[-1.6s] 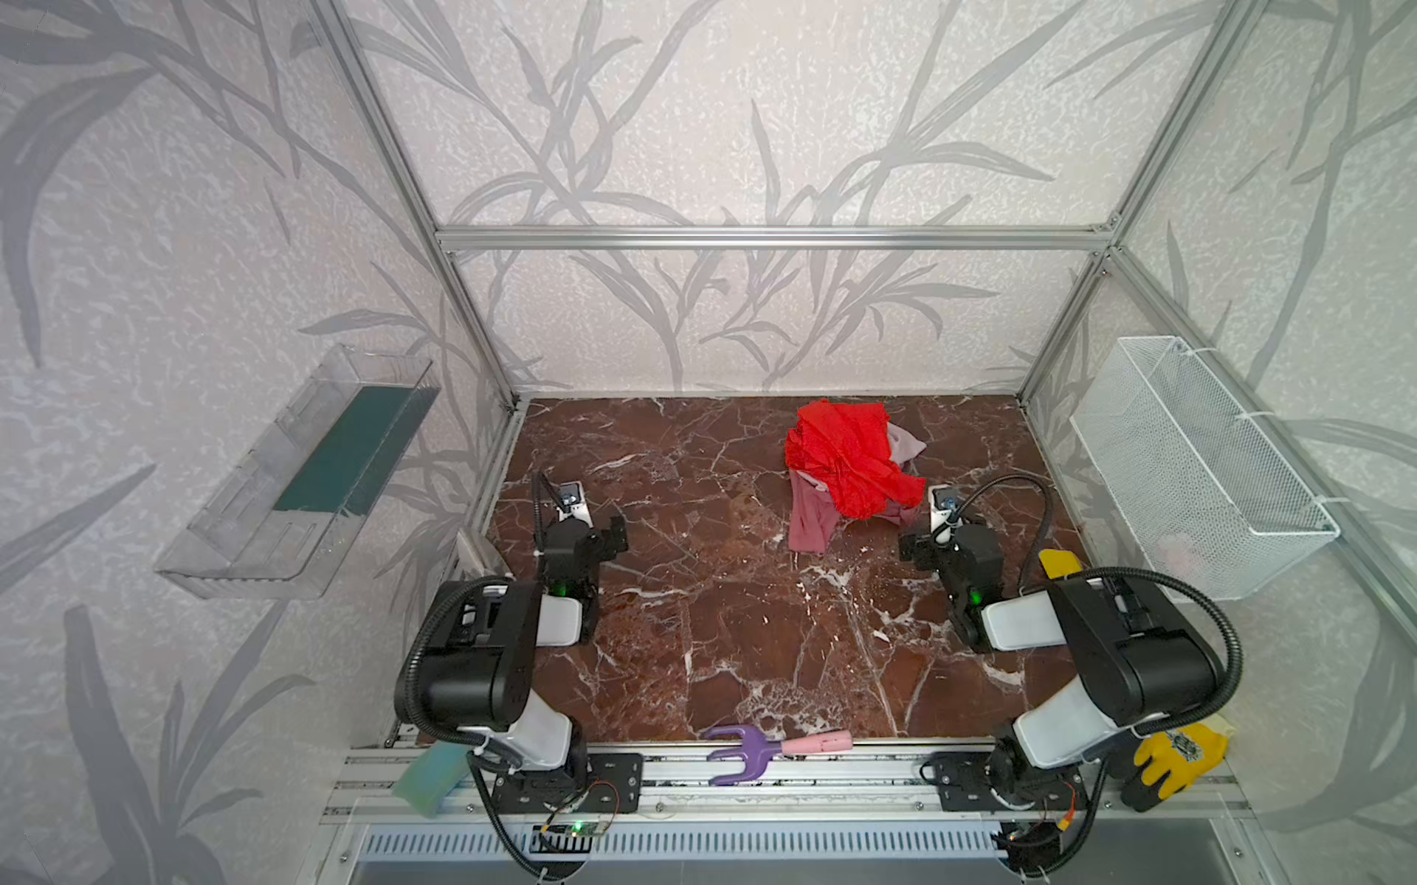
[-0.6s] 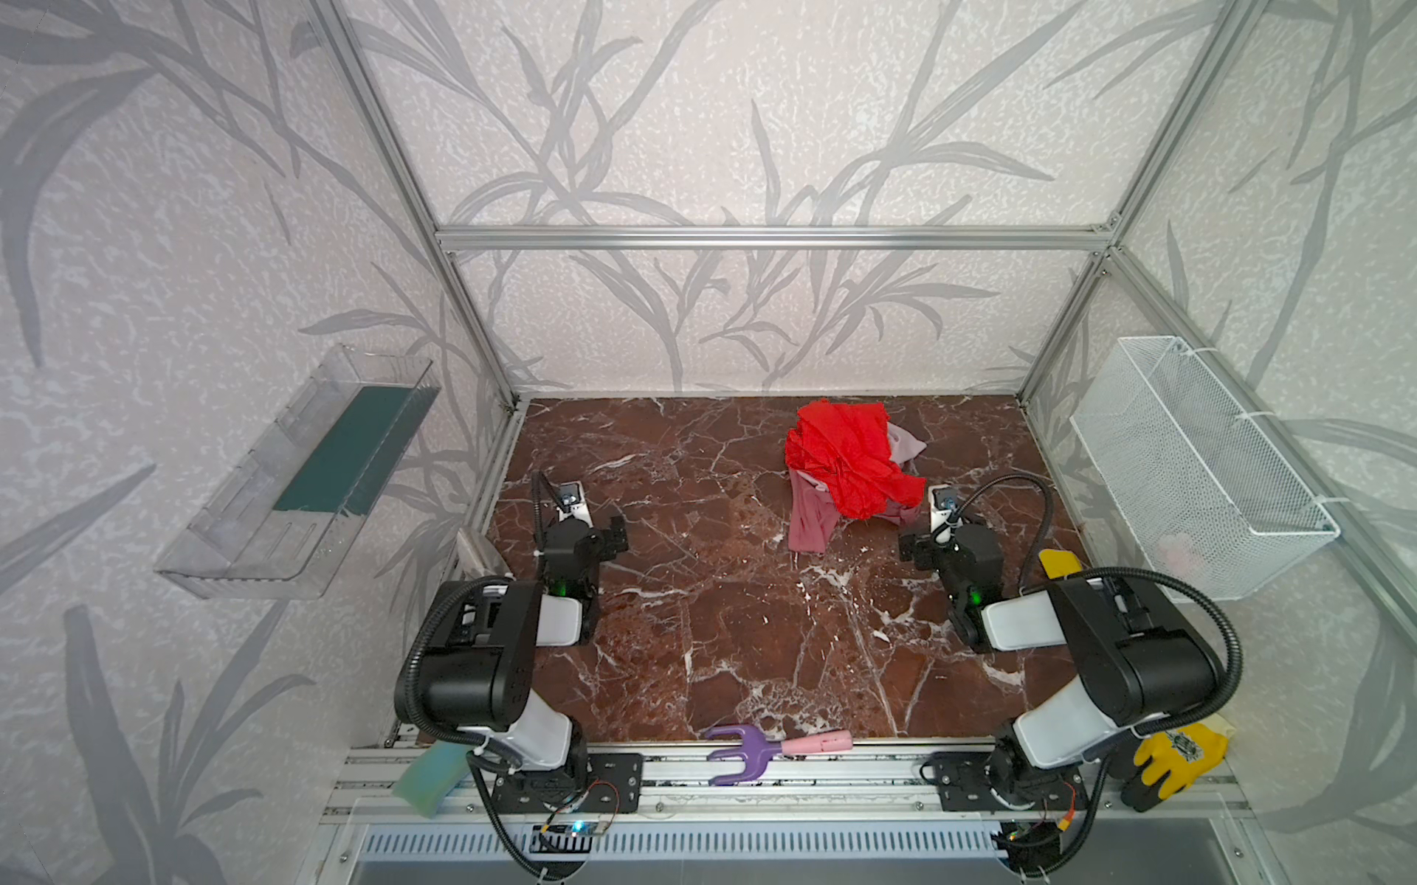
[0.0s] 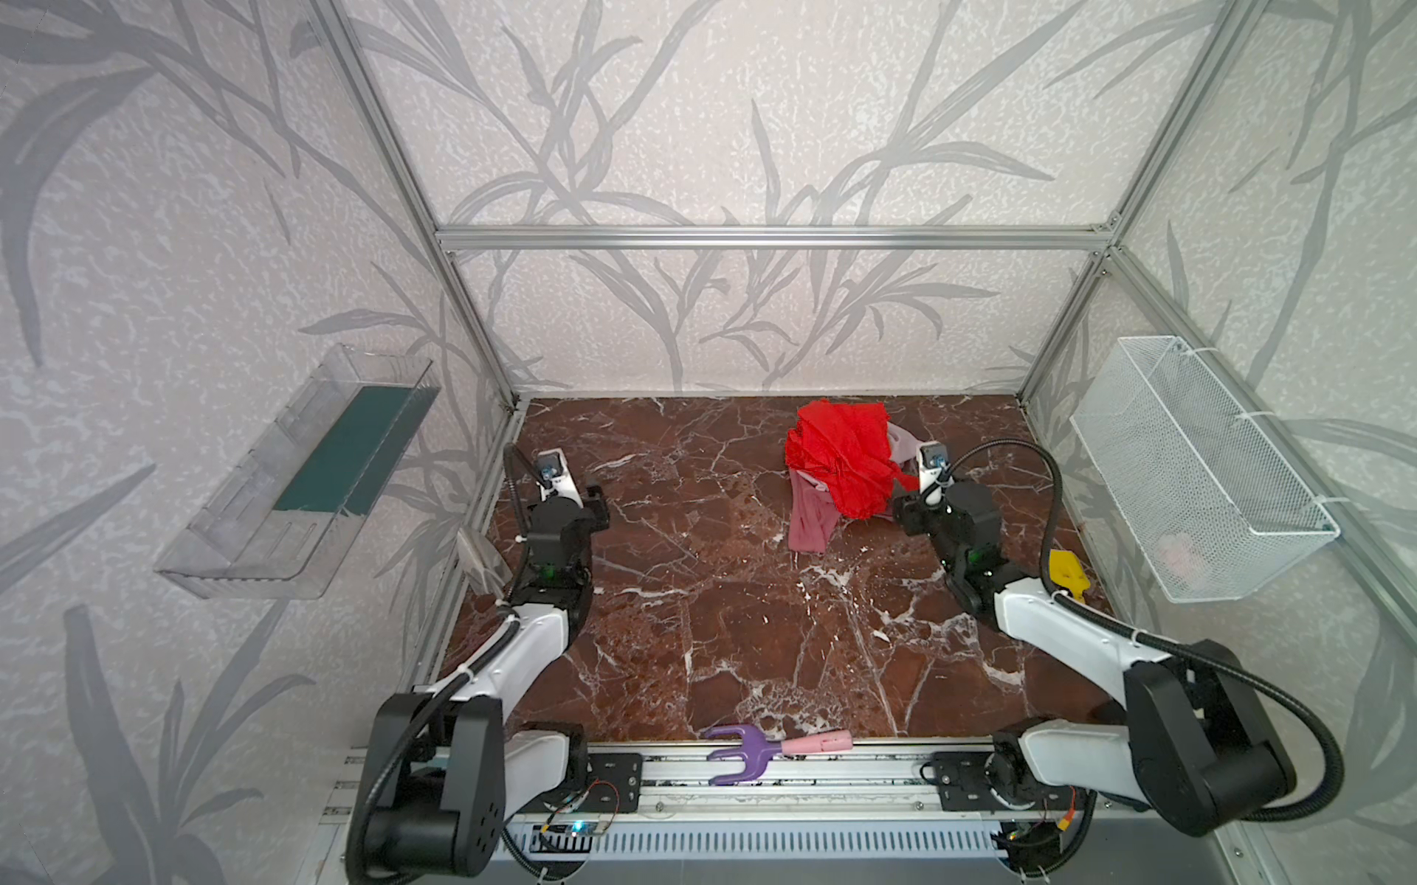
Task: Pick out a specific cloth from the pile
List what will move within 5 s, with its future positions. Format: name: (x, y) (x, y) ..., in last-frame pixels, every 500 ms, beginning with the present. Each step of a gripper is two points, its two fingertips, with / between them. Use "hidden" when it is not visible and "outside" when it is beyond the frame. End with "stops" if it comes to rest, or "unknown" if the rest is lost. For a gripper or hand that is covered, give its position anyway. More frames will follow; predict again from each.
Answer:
dark pink cloth: (824, 500) (824, 500) (824, 500) (824, 498) (832, 492) (850, 475) (863, 448) (871, 429) (873, 430) (843, 435) (735, 489)
robot's left gripper: (555, 482)/(591, 475) (595, 479)/(627, 471) (605, 483)/(637, 475) (605, 485)/(637, 477) (606, 482)/(637, 474) (608, 473)/(640, 465) (611, 463)/(642, 455) (613, 465)/(644, 457) (610, 457)/(641, 448) (593, 453)/(625, 442) (569, 468)/(604, 455)
robot's right gripper: (894, 480)/(938, 471) (824, 517)/(859, 505) (784, 531)/(819, 520) (800, 523)/(800, 523) (810, 492)/(811, 492) (847, 412)/(848, 412) (885, 354)/(886, 354) (907, 305)/(908, 305) (919, 282)/(920, 281) (866, 295)/(866, 294) (733, 365)/(734, 365)

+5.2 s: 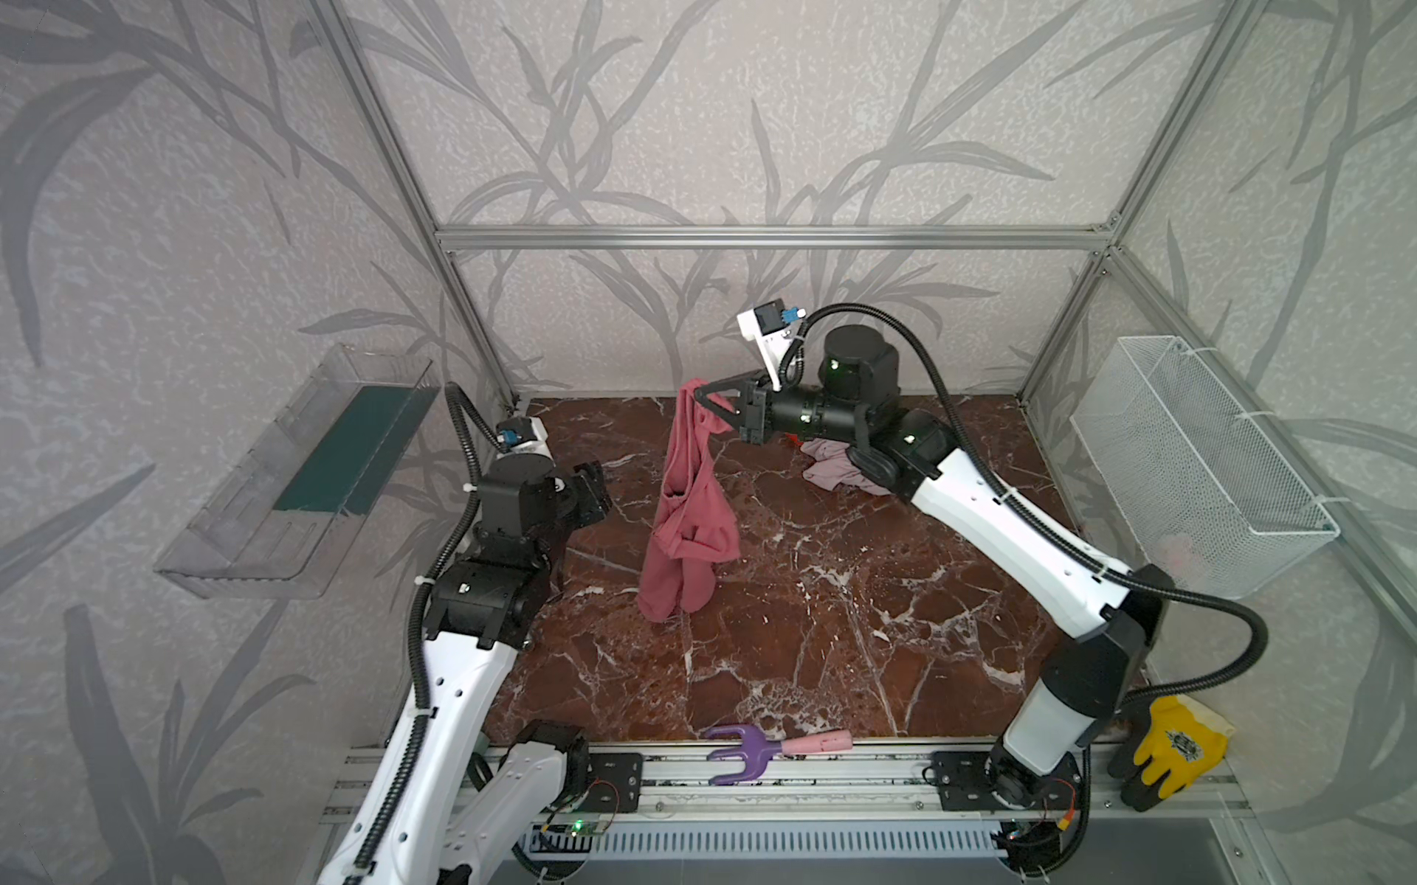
dark pink cloth: (689, 518) (664, 544) (647, 559) (641, 559) (641, 550) (638, 549) (642, 551) (668, 554) (676, 550) (643, 547) (629, 551)
robot's left gripper: (565, 477)/(601, 464) (553, 494)/(591, 482) (550, 498)/(589, 486) (613, 518)/(645, 513) (665, 581)/(691, 578) (676, 590)/(700, 588) (690, 579)/(691, 579) (714, 531)/(714, 531) (698, 499)/(698, 499) (623, 492)/(623, 492) (607, 530)/(626, 520)
robot's right gripper: (692, 397)/(693, 396) (613, 475)/(613, 475) (565, 515)/(586, 502) (681, 512)/(704, 503) (798, 536)/(823, 527) (826, 541)/(853, 532) (830, 540)/(857, 532) stops

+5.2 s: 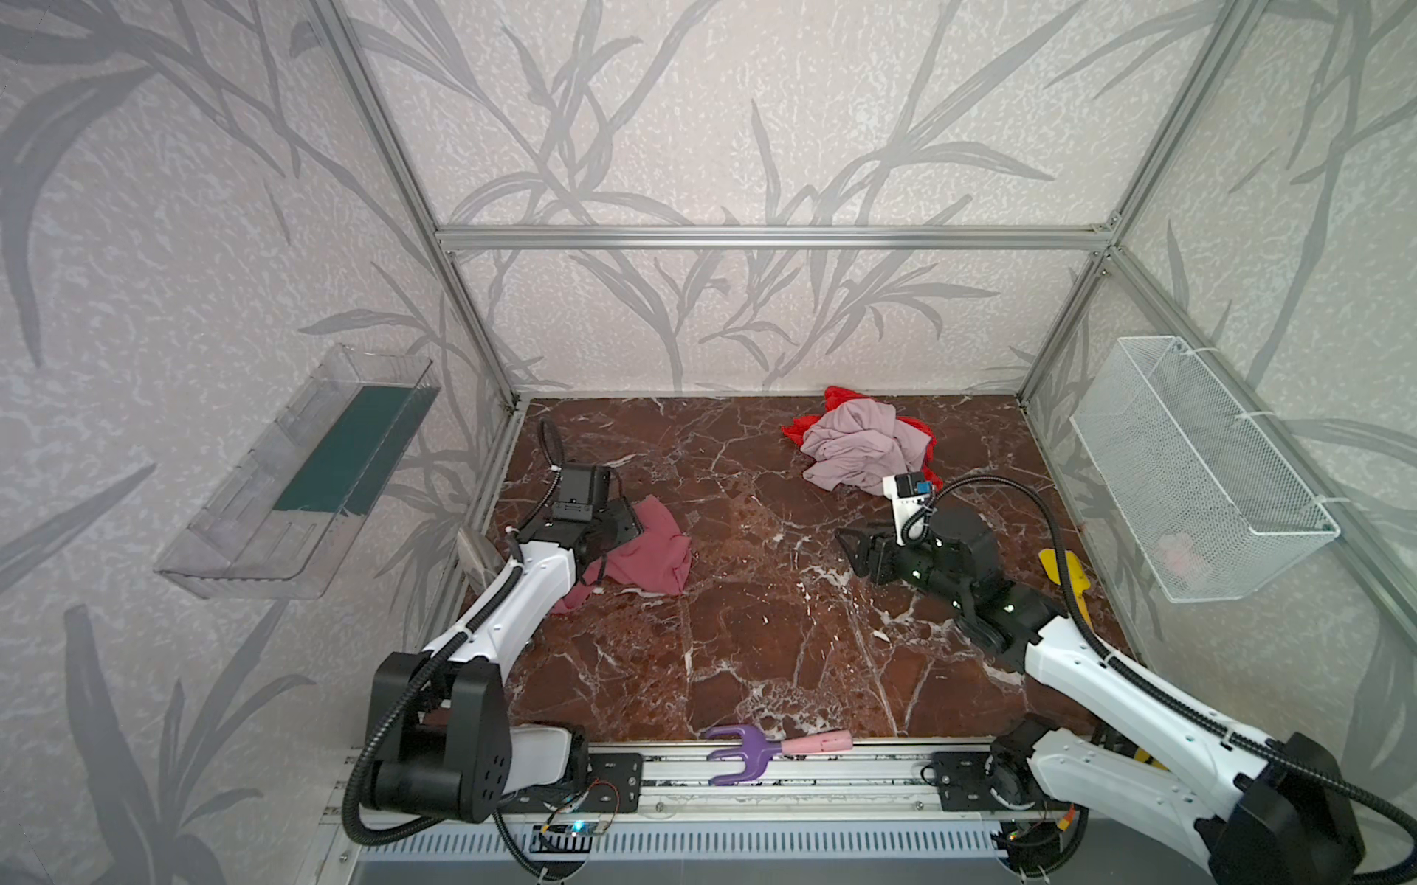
dark pink cloth: (629, 551) (633, 551) (631, 551) (653, 539) (668, 532) (673, 527) (658, 529) (651, 533) (654, 533) (658, 533) (668, 535)
robot's left gripper: (605, 532)/(635, 516) (659, 535)/(692, 529) (677, 545)/(685, 544) (729, 513)/(729, 513) (760, 482)/(760, 482) (718, 445)/(718, 445) (624, 471)/(624, 471) (591, 506)/(591, 506) (586, 536)/(586, 536) (583, 545)/(604, 535) (669, 520)/(694, 517)

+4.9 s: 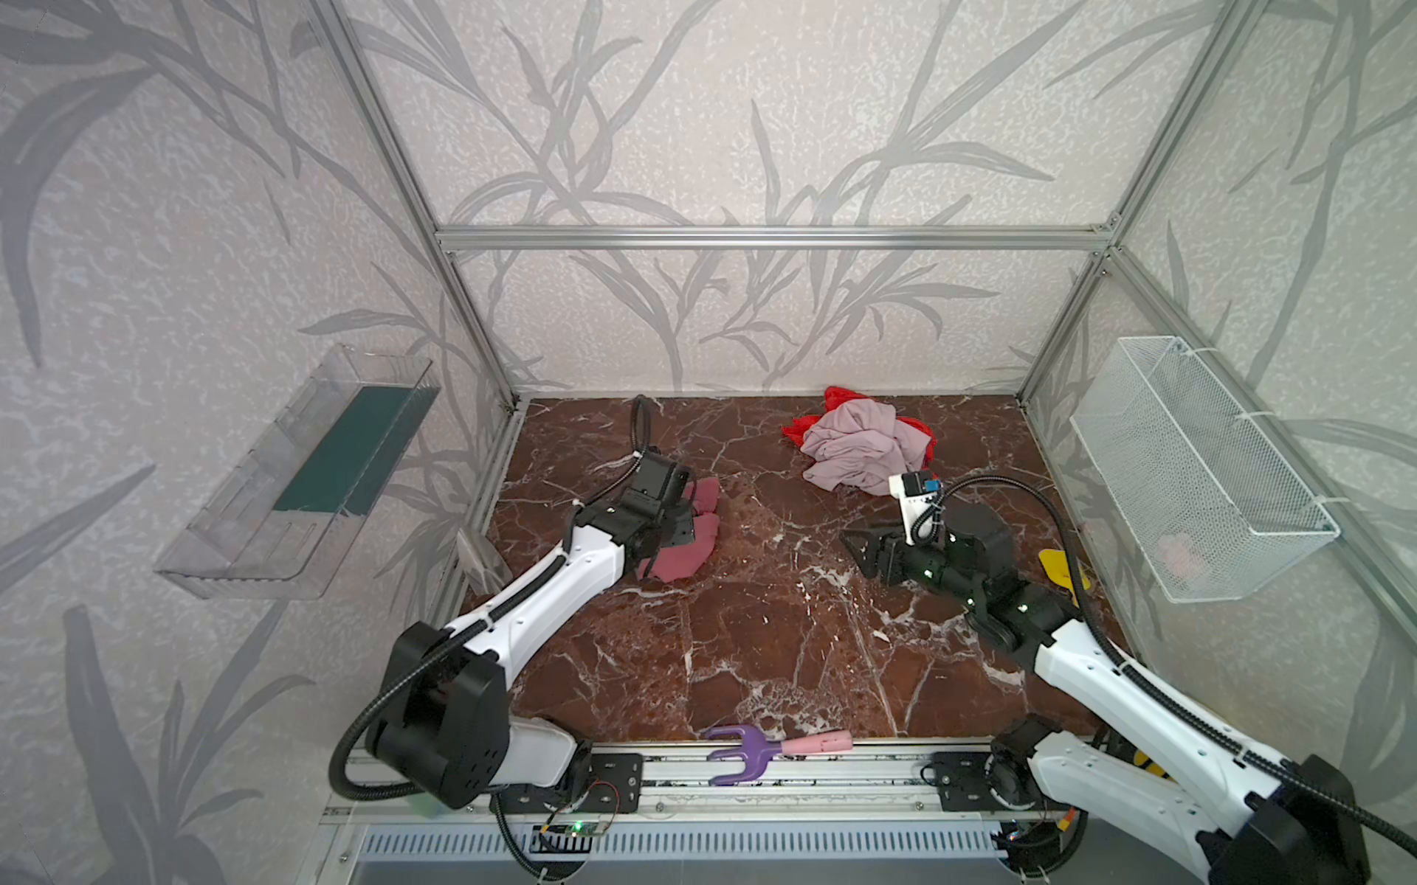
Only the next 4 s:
dark pink cloth: (666, 533) (673, 542) (671, 540) (642, 534) (609, 515) (615, 496) (620, 485) stops
robot's left gripper: (659, 522)/(682, 518) (677, 531)/(704, 530) (685, 528)/(689, 527) (661, 516)/(661, 516) (623, 475)/(635, 471) (578, 480)/(626, 467) (552, 506)/(601, 497) (554, 531)/(604, 522) (553, 520)/(607, 511)
robot's right gripper: (840, 533)/(867, 525) (843, 531)/(870, 524) (840, 514)/(868, 506) (832, 505)/(861, 498) (834, 498)/(862, 493) (900, 486)/(936, 486) (927, 526)/(967, 525) (915, 516)/(958, 513) (910, 514)/(962, 509)

